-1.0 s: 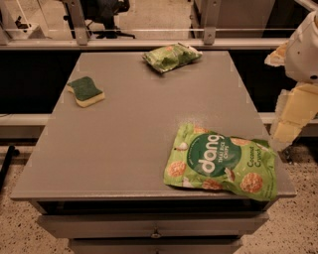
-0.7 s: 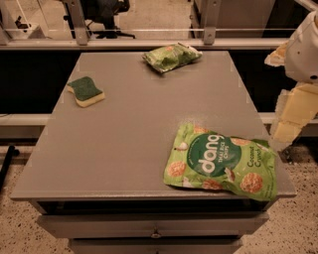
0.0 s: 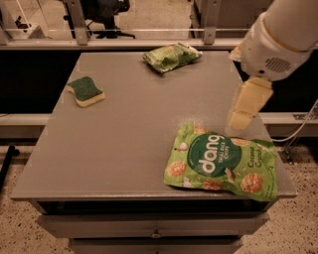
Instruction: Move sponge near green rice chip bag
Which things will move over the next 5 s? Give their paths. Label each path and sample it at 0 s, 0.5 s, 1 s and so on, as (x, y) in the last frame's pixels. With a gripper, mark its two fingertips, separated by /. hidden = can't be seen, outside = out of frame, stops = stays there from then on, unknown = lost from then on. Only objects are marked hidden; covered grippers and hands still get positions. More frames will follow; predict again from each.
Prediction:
green and yellow sponge: (86, 92) (86, 92) (86, 92) (86, 92) (86, 92) (86, 91) (88, 90) (89, 89) (98, 80) (111, 71) (135, 68)
robot gripper with yellow fingers: (233, 133)/(230, 57) (180, 122)/(187, 53) (155, 119)/(170, 56) (113, 112)/(130, 59) (83, 112)/(103, 64) (70, 112)/(90, 70) (75, 108)/(91, 75) (81, 104)/(92, 80) (93, 98)/(101, 74) (108, 90)/(115, 66) (131, 88)/(139, 63)

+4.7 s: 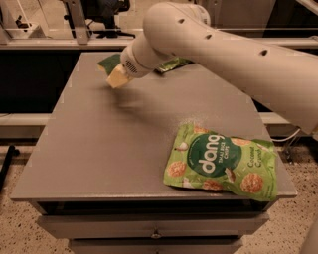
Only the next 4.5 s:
green and yellow sponge: (115, 68) (145, 68) (175, 68) (194, 67) (204, 68) (201, 66) (200, 66) (200, 66) (203, 68) (205, 69)
robot gripper with yellow fingers: (112, 88)/(119, 63) (141, 88)/(149, 63) (169, 87)/(179, 63) (189, 87)/(198, 63) (199, 84)/(206, 63) (197, 82)/(203, 61) (196, 82)/(202, 60) (192, 82)/(200, 58) (185, 82)/(195, 53) (181, 78)/(194, 47)

